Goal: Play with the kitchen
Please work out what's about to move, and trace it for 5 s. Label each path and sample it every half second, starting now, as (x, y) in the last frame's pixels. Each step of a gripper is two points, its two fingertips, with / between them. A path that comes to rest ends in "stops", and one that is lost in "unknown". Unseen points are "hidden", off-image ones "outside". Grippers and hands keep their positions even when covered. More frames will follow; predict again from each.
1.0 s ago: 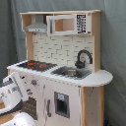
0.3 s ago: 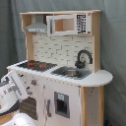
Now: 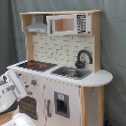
white robot gripper: (21, 74)/(28, 86) (16, 78)/(24, 89) (12, 76)/(20, 87) (6, 74)/(16, 84) (2, 75)/(12, 84) (1, 75)/(11, 84) (0, 76)/(12, 83) (1, 75)/(11, 80) (4, 78)/(14, 80) (7, 79)/(17, 81) (9, 79)/(17, 81)

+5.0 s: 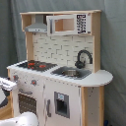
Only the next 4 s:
white robot gripper: (9, 79)/(17, 81) (11, 76)/(19, 79) (11, 75)/(19, 79) (12, 75)/(19, 79) (12, 76)/(19, 79) (14, 75)/(18, 79) (14, 74)/(18, 80) (14, 74)/(18, 81) (14, 73)/(18, 83)

